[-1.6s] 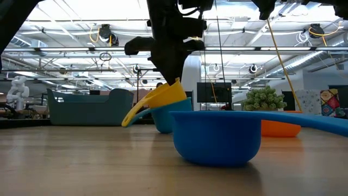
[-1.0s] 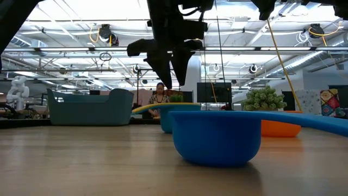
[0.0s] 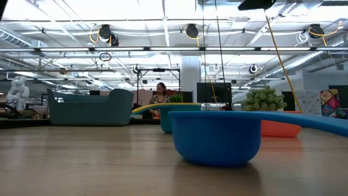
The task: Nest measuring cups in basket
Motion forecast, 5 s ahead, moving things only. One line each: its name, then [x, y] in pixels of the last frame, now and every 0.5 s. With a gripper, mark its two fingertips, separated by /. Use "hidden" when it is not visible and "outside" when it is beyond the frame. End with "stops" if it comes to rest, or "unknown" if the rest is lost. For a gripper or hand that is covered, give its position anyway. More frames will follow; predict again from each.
robot's right gripper: outside/[240, 4] outside [315, 30]/[298, 34] outside/[345, 76] outside outside outside outside outside outside [278, 40]/[278, 40]

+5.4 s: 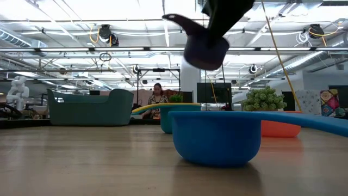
purple measuring cup: [203, 46] [203, 60] [203, 73] [227, 82] [256, 90] [267, 95] [265, 95] [254, 88] [225, 81] [196, 74] [174, 71]
robot's right gripper: [209, 49]/[209, 49] [180, 69]/[180, 69] [202, 77]/[202, 77] [252, 79]/[252, 79] [265, 83]/[265, 83] [269, 99]/[269, 99] [269, 99]/[269, 99] [257, 86]/[257, 86] [205, 68]/[205, 68] [181, 56]/[181, 56] [172, 69]/[172, 69]

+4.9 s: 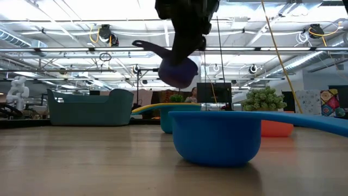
purple measuring cup: [173, 69] [175, 80] [177, 90] [178, 98] [178, 107] [178, 111] stops
orange measuring cup: [270, 124] [270, 124] [270, 124] [270, 124] [270, 124] [270, 124] [270, 124] [270, 123] [271, 123] [271, 123] [268, 116]
robot's right gripper: [173, 66]/[173, 66] [175, 81]/[175, 81] [177, 89]/[177, 89] [184, 103]/[184, 103] [177, 95]/[178, 97] [178, 72]/[180, 78] [257, 73]/[248, 76] [293, 114]/[280, 111] [286, 119]/[274, 118] [284, 125]/[273, 122] [288, 136]/[286, 136]

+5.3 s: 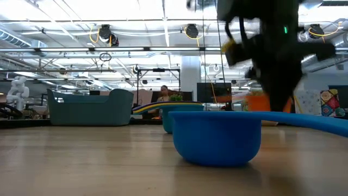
orange measuring cup: [264, 106] [193, 38] [182, 72] [175, 71] [176, 76] [177, 81] [180, 79] [180, 78] [182, 88] [184, 101] [184, 107]
robot's right gripper: [275, 116]/[275, 116] [196, 49]/[196, 49] [187, 86]/[187, 86] [178, 83]/[178, 83] [184, 87]/[184, 87] [184, 96]/[184, 96] [186, 91]/[186, 91] [185, 89]/[185, 89] [189, 98]/[189, 98] [190, 101]/[185, 101] [185, 81]/[178, 82]

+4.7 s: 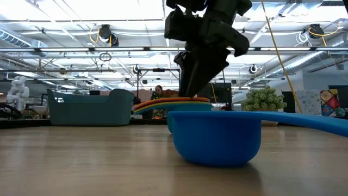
robot's left gripper: outside outside outside outside [171, 39]/[145, 32] [184, 63]/[158, 64] [197, 60]/[159, 62] [215, 36]/[180, 22] [223, 66]/[208, 61] [223, 113]/[197, 120] [216, 136]/[207, 142]
robot's right gripper: [190, 98]/[182, 98] [187, 68]/[181, 70] [268, 49]/[257, 54] [312, 54]/[299, 63] [321, 58]/[307, 67] [320, 57]/[306, 67] [317, 54]/[304, 65] [315, 52]/[302, 63] [312, 43]/[297, 56] stops

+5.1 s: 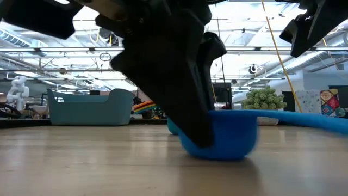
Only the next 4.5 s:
blue measuring cup: [232, 131] [248, 80] [262, 38] [268, 33] [270, 36] [273, 35] [274, 34] [273, 33] [272, 30] [273, 29]
robot's left gripper: [209, 139]/[204, 142] [233, 92]/[232, 92] [247, 44]/[246, 44] [250, 43]/[249, 43] [253, 42]/[252, 42] [261, 38]/[258, 39] [257, 40]/[256, 40] [255, 42]/[254, 42] [257, 31]/[256, 31] [251, 36]/[250, 37]
robot's right gripper: [310, 41]/[295, 54] [292, 37]/[285, 55] [280, 31]/[275, 55] [269, 20]/[263, 49] [260, 41]/[256, 66] [256, 44]/[256, 44] [261, 39]/[261, 39] [269, 16]/[259, 43] [277, 18]/[265, 52] [270, 33]/[269, 34]

